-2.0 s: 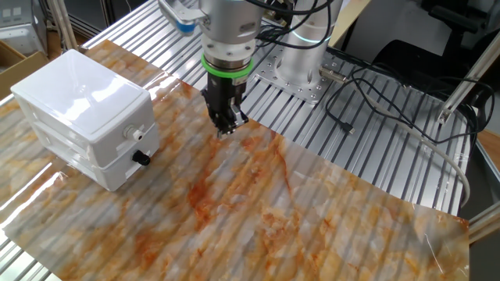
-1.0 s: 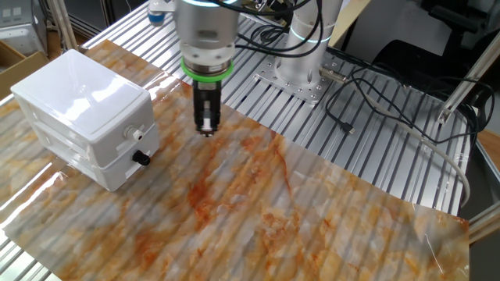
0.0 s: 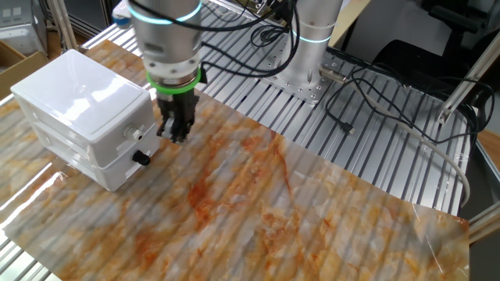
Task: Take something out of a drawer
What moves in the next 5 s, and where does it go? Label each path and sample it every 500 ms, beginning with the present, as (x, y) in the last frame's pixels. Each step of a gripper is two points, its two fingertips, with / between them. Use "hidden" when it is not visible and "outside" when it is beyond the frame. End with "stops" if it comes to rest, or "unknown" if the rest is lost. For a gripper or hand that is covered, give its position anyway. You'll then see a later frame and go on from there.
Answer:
gripper: (180, 144)/(180, 143) (169, 148)/(173, 144) (151, 151)/(169, 133) (141, 152)/(159, 133) (135, 149)/(153, 130) (133, 147)/(151, 128) (126, 150)/(144, 130) (125, 148)/(142, 129) (125, 148)/(142, 129) (125, 146)/(142, 127) (128, 144)/(139, 130)

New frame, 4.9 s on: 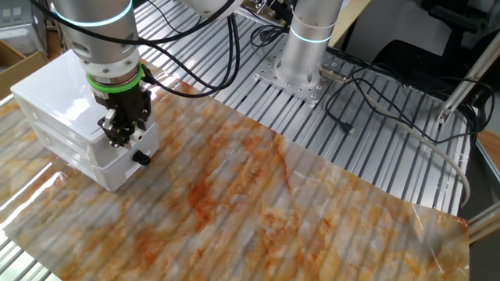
white drawer with white knob: (87, 112) (87, 112) (87, 112) (88, 113) (91, 116) (95, 118) (101, 121) (109, 124) (118, 128) (125, 131) (130, 132)
wooden block: hidden hidden hidden hidden hidden (109, 134) (117, 138) (125, 141) (134, 144) (142, 147) (147, 148)
gripper: (125, 146)/(141, 127) (131, 141)/(137, 132) (131, 141)/(138, 133) (131, 142)/(138, 134) (133, 144)/(140, 136) (138, 147)/(145, 139) (144, 151)/(151, 142) (152, 154)/(159, 145) (160, 158)/(167, 150) (170, 159)/(176, 151) (176, 161)/(183, 153)

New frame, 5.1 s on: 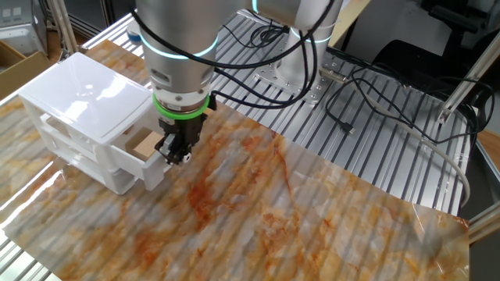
gripper: (178, 161)/(185, 153) (185, 162)/(192, 154) (187, 164)/(194, 155) (188, 165)/(196, 156) (181, 170)/(198, 150) (175, 164)/(203, 130) (167, 156)/(193, 121) (158, 148)/(183, 113) (149, 146)/(174, 112) (146, 147)/(172, 114) (148, 153)/(169, 127)

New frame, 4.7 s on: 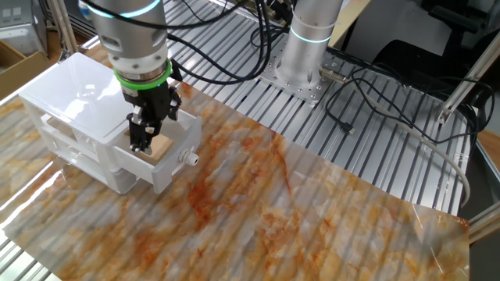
wooden block: (155, 151) (155, 152) (155, 153) (155, 153) (155, 153) (155, 153) (156, 152) (156, 149) (157, 144) (162, 136) (168, 128)
gripper: (146, 152)/(172, 119) (146, 150)/(167, 125) (133, 156)/(162, 124) (135, 155)/(164, 125) (137, 157)/(166, 128) (141, 159)/(165, 134) (143, 159)/(163, 137) (145, 157)/(161, 139) (146, 151)/(161, 132) (150, 141)/(164, 122) (156, 134)/(169, 114)

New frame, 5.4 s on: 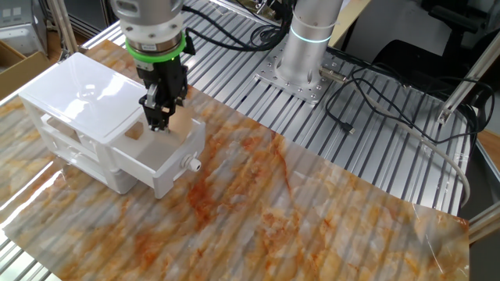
wooden block: (174, 125) (176, 116) (186, 114) (203, 119) (226, 127) (246, 138) (257, 149) (261, 162) (259, 169) (257, 175) (254, 178)
gripper: (164, 130)/(177, 110) (166, 121)/(178, 101) (178, 118)/(190, 97) (200, 122)/(209, 100) (228, 132)/(232, 110) (251, 143)/(248, 121) (266, 155)/(255, 135) (273, 164)/(256, 146) (273, 172)/(254, 157) (272, 178)/(251, 164) (269, 182)/(249, 169)

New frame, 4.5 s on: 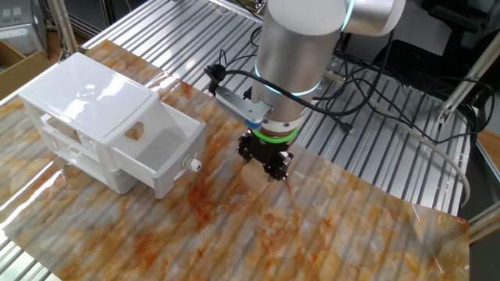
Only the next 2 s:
wooden block: (257, 175) (254, 178) (251, 181) stops

